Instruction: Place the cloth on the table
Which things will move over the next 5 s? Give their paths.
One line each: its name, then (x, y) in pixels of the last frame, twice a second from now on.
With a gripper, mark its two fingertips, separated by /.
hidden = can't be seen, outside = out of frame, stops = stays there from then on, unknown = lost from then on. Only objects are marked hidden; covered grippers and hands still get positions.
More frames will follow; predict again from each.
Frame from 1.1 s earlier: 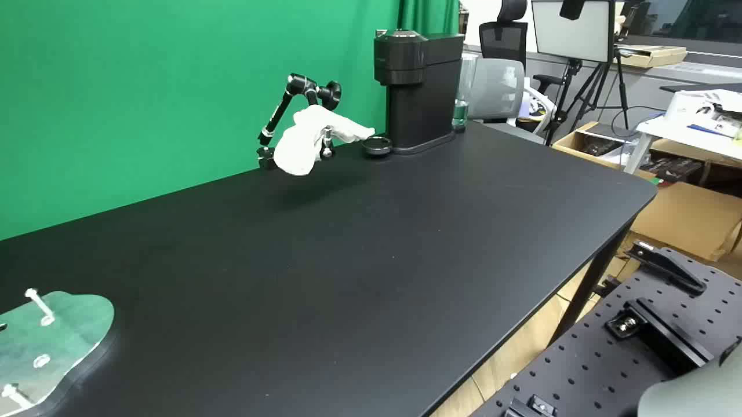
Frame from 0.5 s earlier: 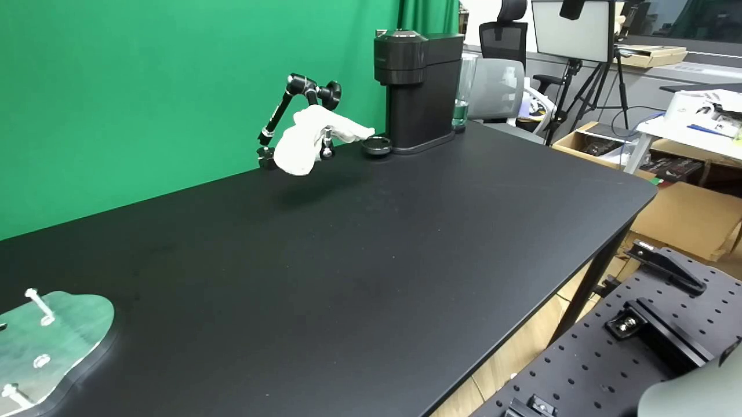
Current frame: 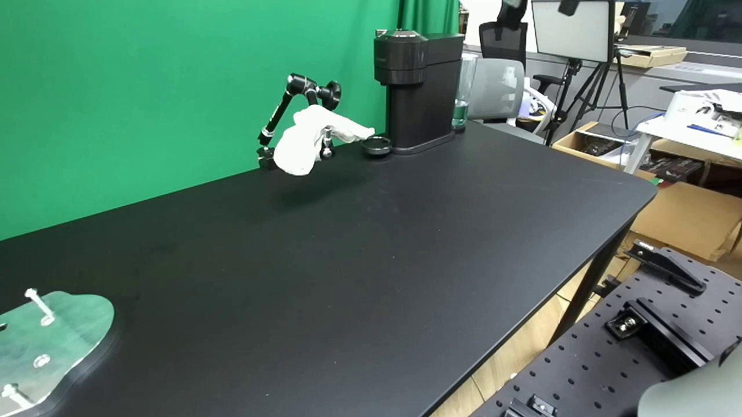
white cloth: (314, 137) (314, 137) (314, 137) (314, 137) (314, 137) (314, 137) (314, 138) (315, 135) (336, 128) (388, 154) (415, 182)
black robot gripper: (499, 38)/(567, 14) (401, 66)/(445, 53) (361, 66)/(405, 51) (352, 94)/(394, 78) (326, 112)/(366, 95) (312, 126)/(347, 111) (311, 126)/(329, 118) (325, 116)/(335, 111) (362, 105)/(367, 102) (410, 114)/(415, 111) (419, 129)/(432, 124)

